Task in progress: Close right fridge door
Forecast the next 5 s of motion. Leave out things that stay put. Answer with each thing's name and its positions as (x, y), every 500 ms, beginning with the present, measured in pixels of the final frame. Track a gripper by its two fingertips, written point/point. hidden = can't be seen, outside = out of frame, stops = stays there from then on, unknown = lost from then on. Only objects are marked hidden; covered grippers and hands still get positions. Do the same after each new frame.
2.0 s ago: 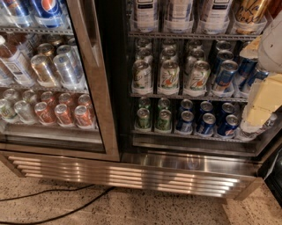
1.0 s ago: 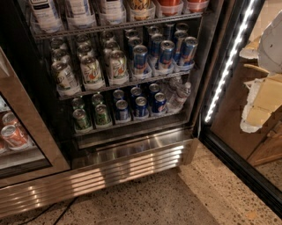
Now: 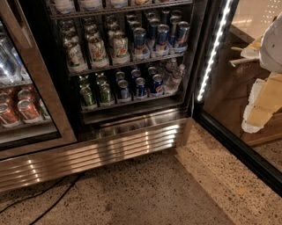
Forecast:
glass fridge door: (246, 81) (244, 76) (241, 71) (199, 61) (139, 55) (93, 55) (88, 61) (87, 67) (88, 75) stops
robot gripper: (241, 54)/(246, 131) (241, 54)/(246, 131) (241, 54)/(245, 131) (241, 54)/(245, 130) (240, 54)/(245, 130) (241, 54)/(245, 130) (241, 54)/(245, 131) (241, 54)/(245, 130) (241, 54)/(245, 130) (239, 60)/(242, 124) (235, 76)/(235, 109)

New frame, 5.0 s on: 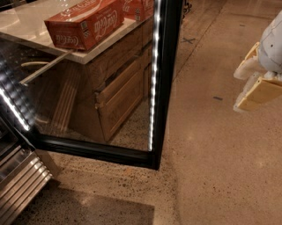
glass fridge door: (88, 75) (88, 75) (88, 75) (88, 75) (88, 75) (88, 75) (88, 75) (88, 75) (88, 75) (88, 75) (112, 76)
robot gripper: (235, 76)/(235, 109) (234, 87)/(234, 96) (234, 90)/(234, 94) (230, 84)/(231, 88) (223, 74)/(224, 77) (214, 60)/(215, 63) (203, 53)/(205, 56) (190, 51)/(192, 54) (184, 49)/(186, 53) (180, 49)/(183, 52) (179, 49)/(181, 52)

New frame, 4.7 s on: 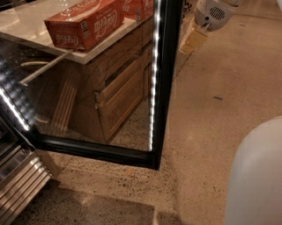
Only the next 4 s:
glass fridge door: (88, 75) (124, 77) (159, 80) (179, 80) (169, 76) (158, 72) (150, 70) (145, 70) (145, 70)

